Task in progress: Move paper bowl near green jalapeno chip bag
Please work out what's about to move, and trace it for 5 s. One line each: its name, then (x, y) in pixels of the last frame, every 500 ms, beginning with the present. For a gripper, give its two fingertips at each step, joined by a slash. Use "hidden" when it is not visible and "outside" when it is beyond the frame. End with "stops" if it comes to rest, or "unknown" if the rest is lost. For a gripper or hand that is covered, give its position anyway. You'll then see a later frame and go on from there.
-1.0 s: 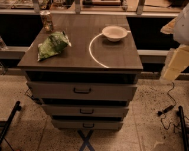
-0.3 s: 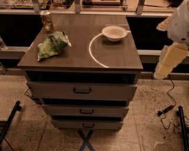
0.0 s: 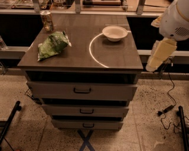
robot gripper with yellow fingers: (149, 70)/(152, 24) (147, 69)/(150, 24) (142, 67)/(149, 21) (139, 52)/(148, 10) (134, 46)/(142, 9) (130, 45)/(136, 10) (127, 45)/(133, 11) (123, 48)/(126, 15) (119, 52)/(118, 19) (115, 47)/(114, 26) (113, 42)/(113, 32)

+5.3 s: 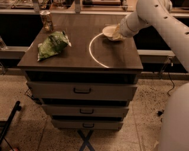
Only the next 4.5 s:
white paper bowl: (115, 33) (109, 34) (102, 36) (93, 39) (85, 42) (83, 44) stops
robot gripper with yellow fingers: (113, 39)/(113, 35) (108, 38)/(108, 34) (102, 40)/(102, 36) (94, 44)/(94, 40) (87, 49)/(87, 45) (84, 51)/(84, 47) (85, 57)/(82, 43) (91, 63)/(83, 32) (100, 61)/(92, 19) (105, 58)/(100, 13)

